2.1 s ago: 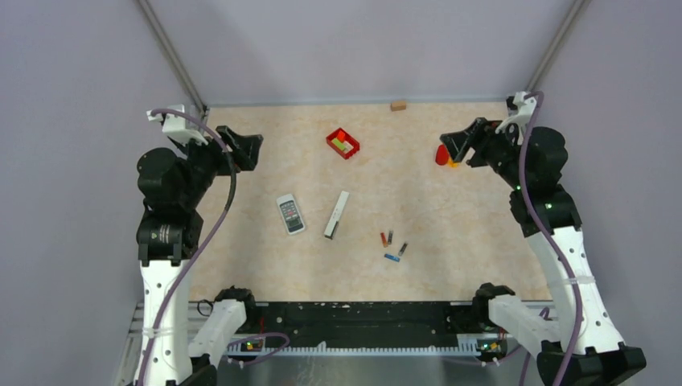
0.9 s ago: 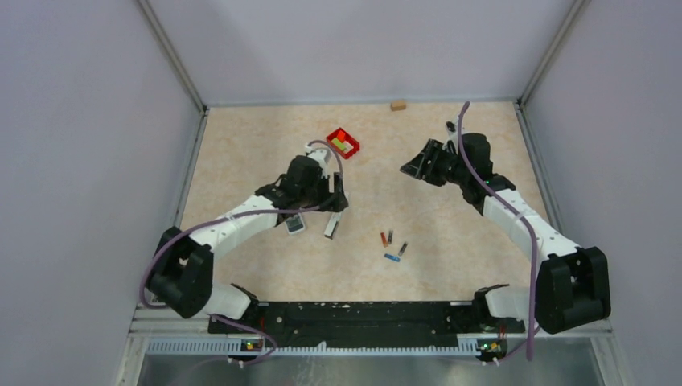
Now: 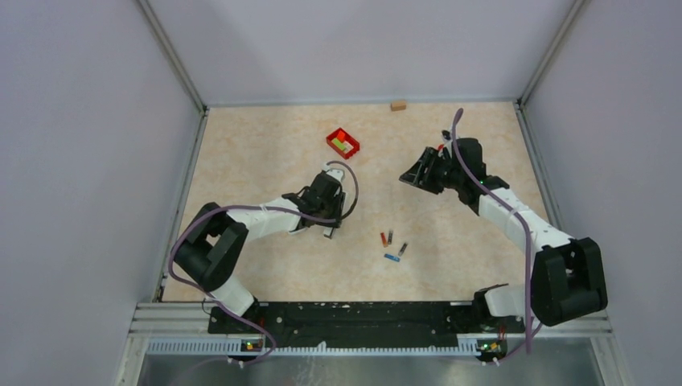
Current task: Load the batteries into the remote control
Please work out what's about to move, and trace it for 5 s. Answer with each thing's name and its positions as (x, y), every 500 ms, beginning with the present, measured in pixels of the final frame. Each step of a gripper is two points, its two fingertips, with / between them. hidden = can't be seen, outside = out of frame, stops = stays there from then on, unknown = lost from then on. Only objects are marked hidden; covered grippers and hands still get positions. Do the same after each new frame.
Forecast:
slim white remote control: (337, 214) (342, 212) (352, 201) (356, 187) (363, 156) (371, 121) (370, 120) (368, 123) (363, 131) (355, 145) (353, 154)
white remote back cover: (336, 213) (341, 211) (351, 200) (356, 186) (363, 155) (371, 120) (370, 119) (368, 122) (363, 130) (355, 143) (353, 153)
robot's left gripper: (331, 219)/(341, 221) (341, 216)/(348, 219) (352, 203)/(357, 207) (344, 198)/(361, 210) (330, 158)/(347, 155) (351, 129)/(348, 127) (355, 124)/(349, 122) (357, 124)/(354, 123) (351, 127)/(352, 131) (347, 137)/(347, 147) (342, 145)/(340, 157)
robot's right gripper: (401, 178)/(410, 182) (389, 175)/(405, 181) (359, 188)/(370, 191) (356, 185)/(360, 186) (372, 142)/(376, 142) (388, 112)/(387, 112) (379, 115)/(378, 115) (379, 117)/(380, 118) (361, 129)/(370, 134) (362, 143)/(361, 150) (362, 148)/(358, 152)

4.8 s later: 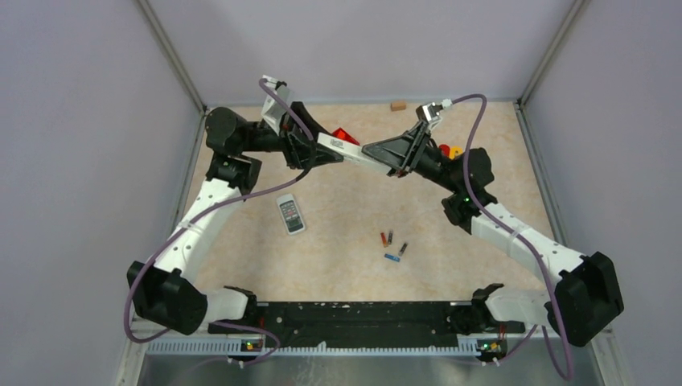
slim white remote control: (354, 154) (353, 156) (351, 152) (345, 148) (339, 145) (335, 145) (332, 149) (330, 151) stops
white remote back cover: (354, 152) (353, 154) (351, 149) (345, 146) (339, 143) (335, 142) (333, 147) (331, 147) (328, 146) (325, 146) (322, 144)
robot's left gripper: (344, 144)/(342, 155) (342, 146)/(340, 157) (339, 141)/(337, 152) (324, 124)/(324, 135) (324, 128)/(325, 139) (325, 133)/(325, 145) (322, 140)/(322, 151) stops

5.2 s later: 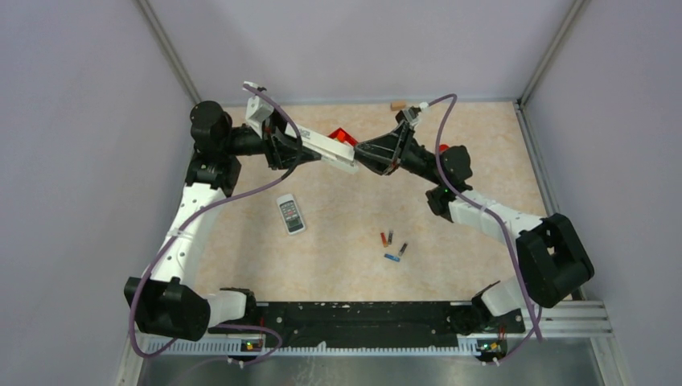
slim white remote control: (325, 154) (325, 154) (325, 154) (324, 154) (325, 158) (335, 163) (345, 167) (344, 153) (342, 150) (340, 152) (341, 139)
white remote back cover: (321, 142) (319, 140) (328, 135) (363, 141) (390, 192) stops
robot's left gripper: (320, 144)/(320, 154) (320, 144)/(320, 153) (318, 146)/(319, 156) (316, 145)/(317, 155) (317, 149)/(318, 157) (323, 147)/(324, 156) (336, 158)/(336, 168) (335, 141)/(336, 152) (332, 140)/(333, 151) (324, 119)/(334, 134) (313, 134)/(319, 121)
robot's right gripper: (354, 146)/(350, 151) (350, 148)/(349, 150) (355, 142)/(355, 143) (389, 148)/(389, 148) (410, 201)/(410, 201) (407, 185)/(422, 197) (381, 156)/(379, 165) (367, 152)/(359, 164) (365, 149)/(361, 154) (364, 143)/(361, 148) (368, 132)/(367, 136)

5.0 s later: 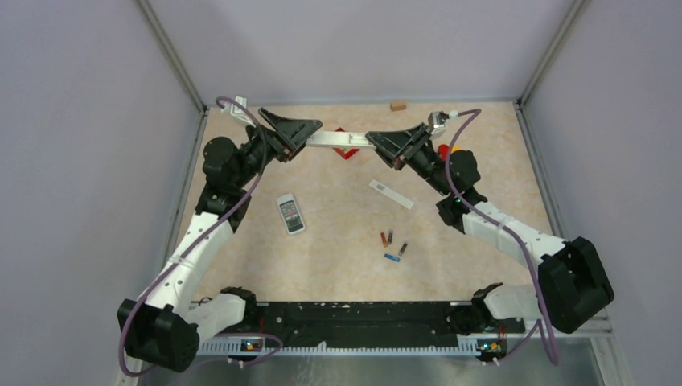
slim white remote control: (341, 140) (341, 130) (337, 131) (343, 158) (344, 169) (344, 165) (343, 159) (337, 156) (330, 158) (323, 162) (316, 165)
robot's left gripper: (313, 132)/(319, 121) (320, 131)/(318, 121) (320, 127)/(320, 123) (335, 152)/(335, 154) (336, 163)/(336, 167) (335, 152)/(335, 161) (345, 146)/(344, 149) (341, 146)/(343, 146) (326, 150)/(331, 150) (324, 155)/(329, 155) (313, 156)/(319, 155)
robot's right gripper: (368, 133)/(367, 136) (361, 126)/(361, 130) (358, 130)/(358, 135) (352, 181)/(355, 173) (357, 194)/(356, 186) (351, 180)/(351, 178) (347, 175)/(347, 174) (345, 178)/(350, 173) (373, 193)/(376, 193) (375, 232)/(382, 231) (377, 236)/(385, 234)

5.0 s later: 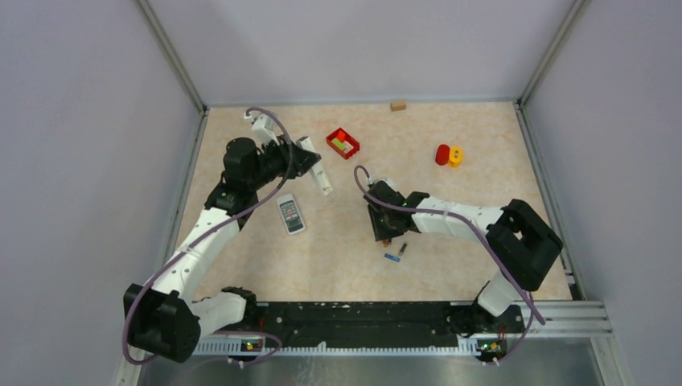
slim white remote control: (315, 165) (311, 164) (320, 167) (334, 165) (339, 161) (337, 157) (337, 154) (337, 152) stops
red-orange battery: (384, 239) (384, 239) (372, 211) (352, 180) (344, 172) (345, 174) (344, 168) (344, 166) hidden hidden (345, 163)
robot's left gripper: (313, 156)/(319, 155) (308, 154)/(314, 154) (318, 156)/(323, 156) (336, 155)/(338, 155) (340, 149)/(341, 147) (340, 146)/(341, 144) (340, 144)/(341, 141) (340, 142)/(340, 140) (335, 136)/(336, 134) stops
robot's right gripper: (377, 236)/(385, 234) (379, 237)/(382, 236) (373, 212)/(373, 212) (348, 166)/(349, 166) (341, 164)/(341, 164) (342, 166)/(342, 165) (339, 174)/(348, 166) (338, 166)/(362, 158) (346, 174)/(359, 188) (331, 160)/(337, 177) (342, 145)/(344, 162)

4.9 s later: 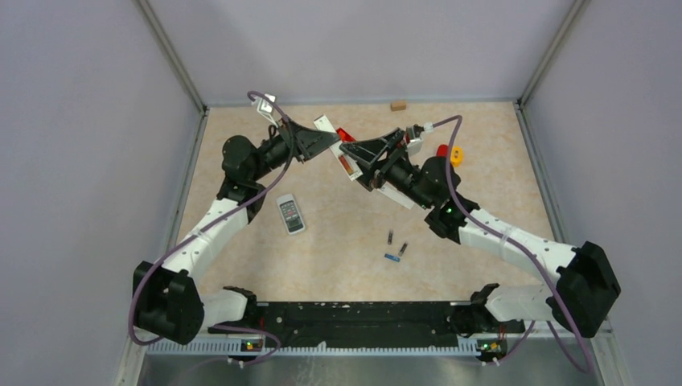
slim white remote control: (338, 147) (338, 147) (338, 147) (335, 149) (325, 164) (321, 178) (321, 179) (320, 180) (320, 181) (320, 182) (328, 188)
red-orange battery: (345, 163) (345, 163) hidden hidden (332, 180) (327, 194) (326, 195) (326, 196) (325, 197) (325, 198) (333, 203)
dark battery: (403, 248) (403, 248) (403, 248) (403, 248) (403, 248) (403, 248) (403, 248) (403, 248) (403, 248) (403, 248) (394, 229)
robot's left gripper: (338, 135)/(339, 134) (338, 135)/(339, 134) (337, 135)/(338, 134) (336, 136)/(337, 135) (322, 159)/(325, 158) (320, 169)/(324, 168) (320, 168)/(324, 168) (319, 171)/(323, 171) (318, 171)/(323, 171) (318, 172)/(322, 172) (326, 177)/(330, 176)
robot's right gripper: (342, 144)/(344, 162) (335, 155)/(338, 168) (335, 160)/(336, 167) (342, 156)/(345, 170) (379, 195)/(387, 197) (385, 234)/(400, 235) (387, 233)/(398, 233) (394, 237)/(405, 237) (399, 246)/(407, 247) (402, 249)/(405, 249) (397, 228)/(399, 228)

